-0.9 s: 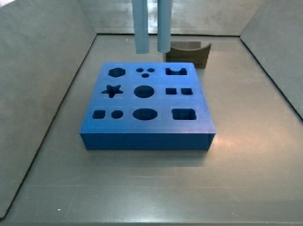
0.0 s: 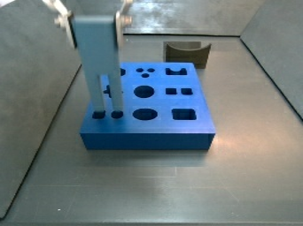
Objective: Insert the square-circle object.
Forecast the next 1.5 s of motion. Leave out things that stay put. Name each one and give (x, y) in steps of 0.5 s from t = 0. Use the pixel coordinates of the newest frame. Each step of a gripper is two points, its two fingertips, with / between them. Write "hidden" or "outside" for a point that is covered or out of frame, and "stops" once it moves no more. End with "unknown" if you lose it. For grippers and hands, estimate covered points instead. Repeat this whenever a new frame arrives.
light blue square-circle peg: (99, 62) (99, 75) (98, 84) (97, 85)
blue board with shaped holes: (148, 106) (145, 106) (142, 107) (142, 107)
robot gripper: (75, 48)/(120, 48) (76, 66)/(119, 67) (76, 78)/(118, 80) (75, 79)/(117, 82)

